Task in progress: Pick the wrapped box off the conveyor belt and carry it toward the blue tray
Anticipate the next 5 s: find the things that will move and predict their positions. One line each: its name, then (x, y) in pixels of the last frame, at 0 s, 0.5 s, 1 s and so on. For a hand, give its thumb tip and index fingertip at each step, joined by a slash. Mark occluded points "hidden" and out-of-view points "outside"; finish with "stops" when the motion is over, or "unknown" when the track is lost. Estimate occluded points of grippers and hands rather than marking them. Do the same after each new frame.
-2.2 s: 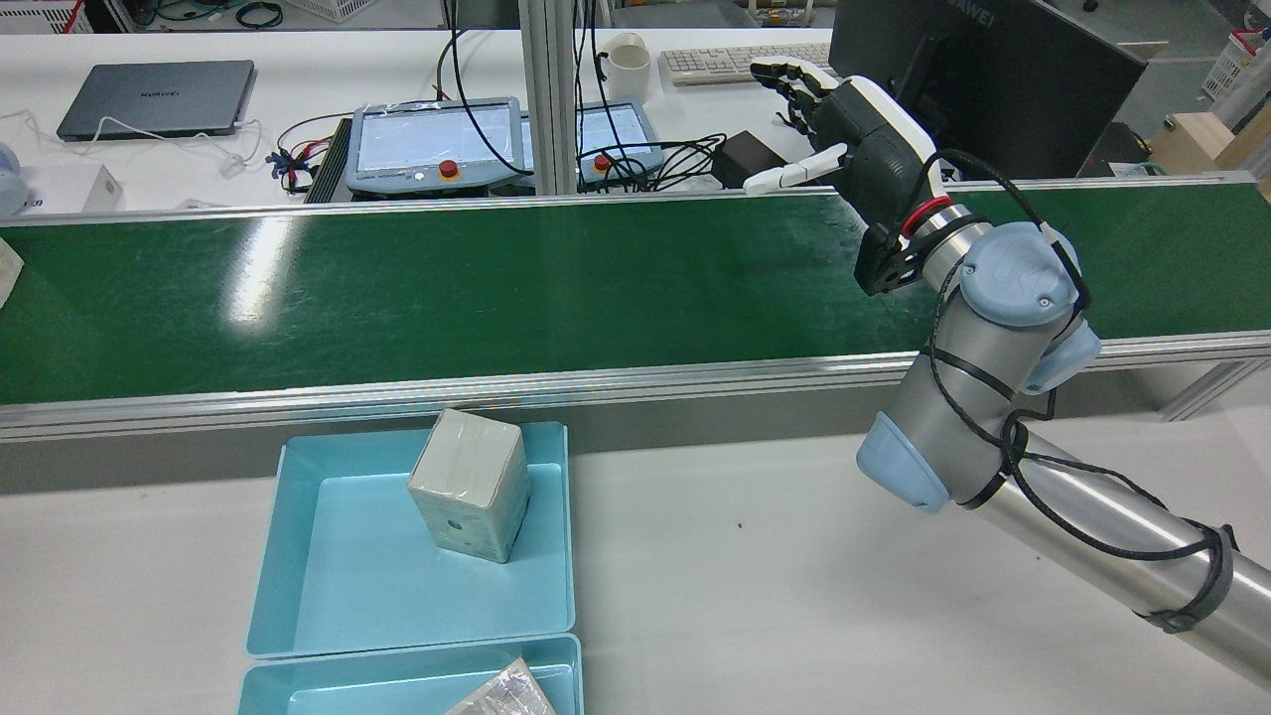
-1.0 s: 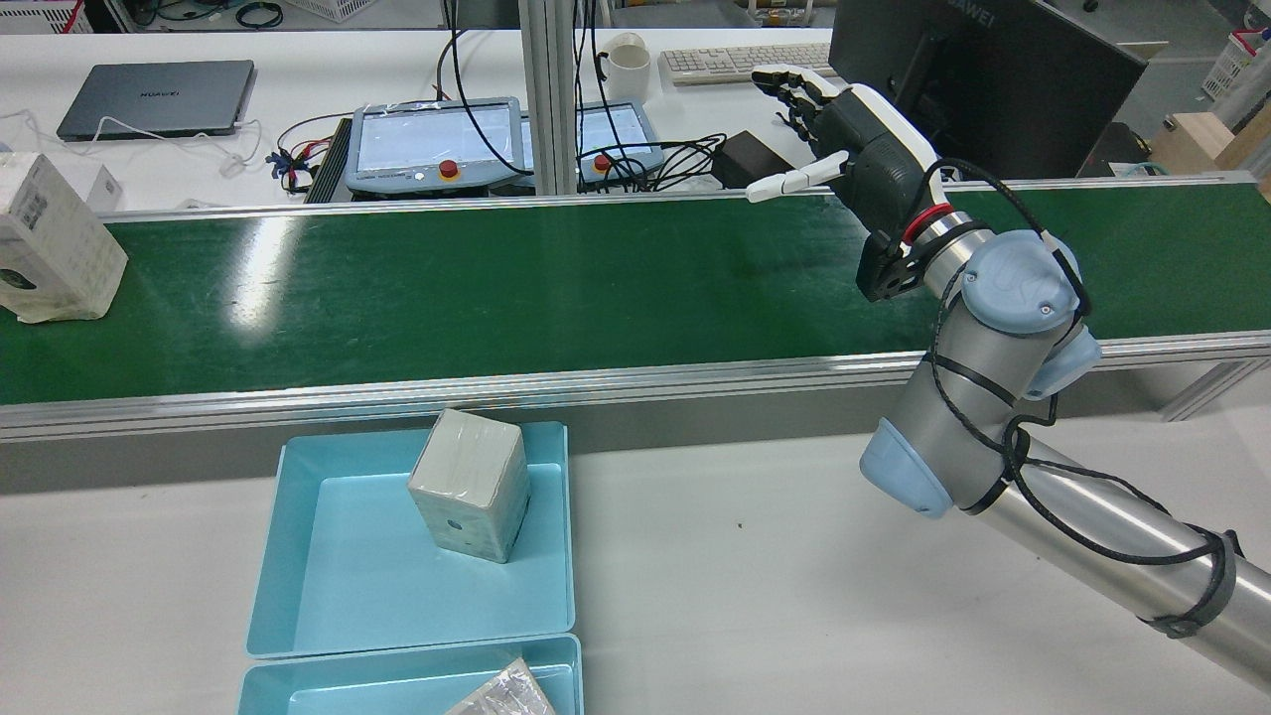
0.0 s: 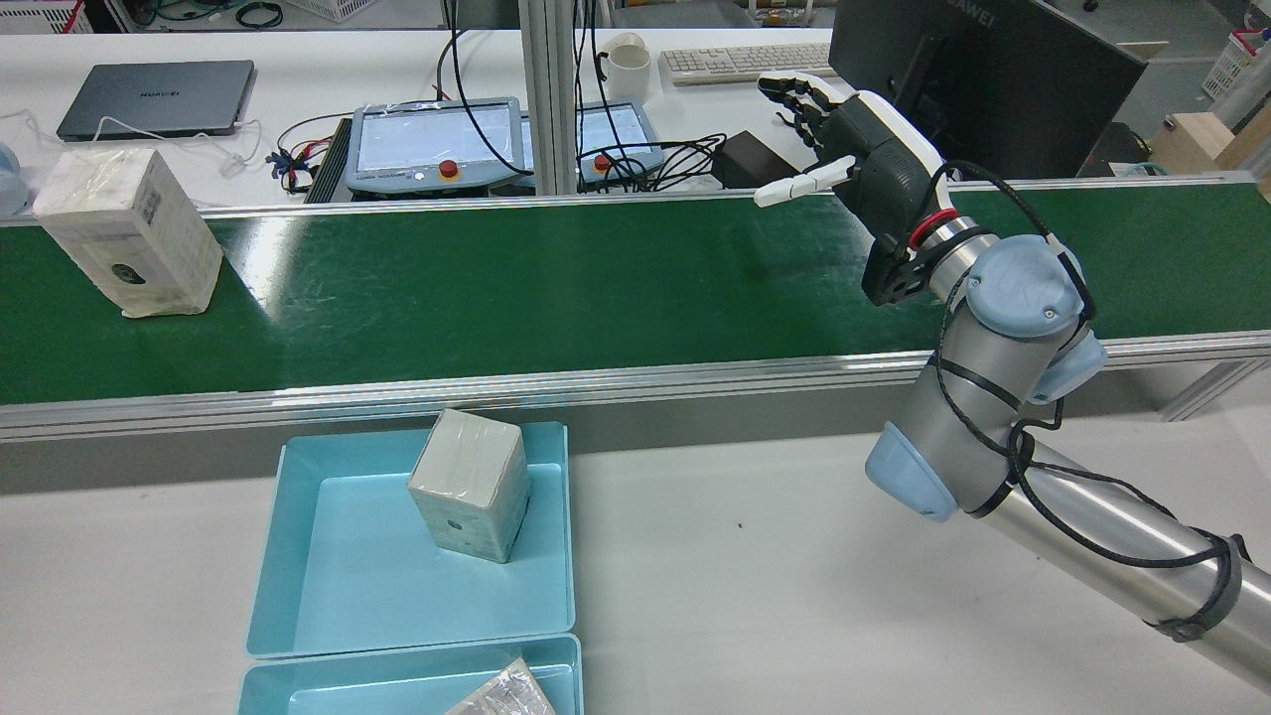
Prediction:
white plastic-wrapped box with dark logo: (129, 232) (171, 230) (227, 228) (284, 226) (334, 224) (371, 222) (431, 220) (472, 218) (512, 217) (574, 215) (628, 213)
five-fingered robot hand: (757, 199)/(761, 83) (757, 201)/(759, 85) (753, 204)/(751, 91) (749, 207)/(743, 97) (745, 207)/(741, 100) (745, 210)/(741, 103) (744, 215)/(740, 110) (741, 219)/(736, 116) (737, 224)/(732, 122) stops

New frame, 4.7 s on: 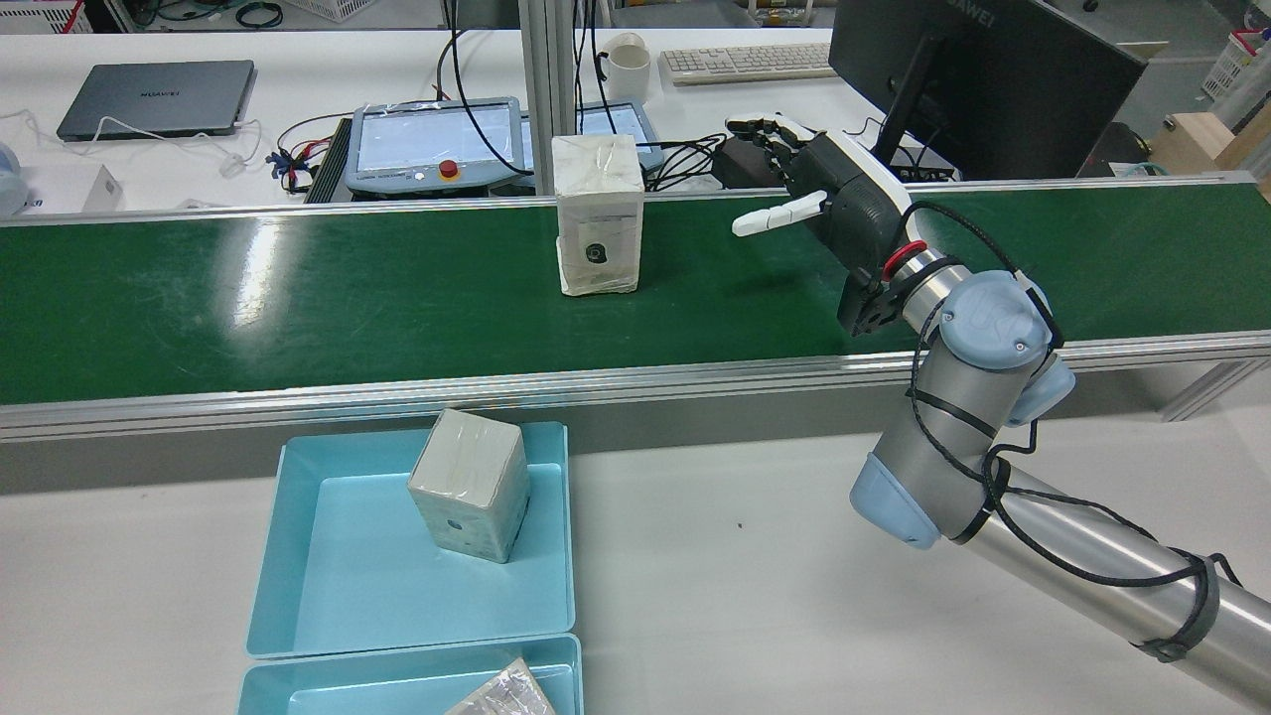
white plastic-wrapped box with dark logo: (598, 214) (647, 212) (680, 209) (713, 205) (736, 201) (723, 191) (687, 204) (588, 281) (479, 372) (435, 411) (423, 429)
five-fingered robot hand: (735, 226)/(729, 125) (733, 232)/(729, 133) (729, 234)/(728, 139) (726, 235)/(727, 146) (722, 230)/(725, 148) (715, 198)/(716, 132) (686, 195)/(682, 136) (589, 276)/(578, 199) (476, 387)/(463, 284) (432, 446)/(416, 313) (427, 481)/(401, 304)

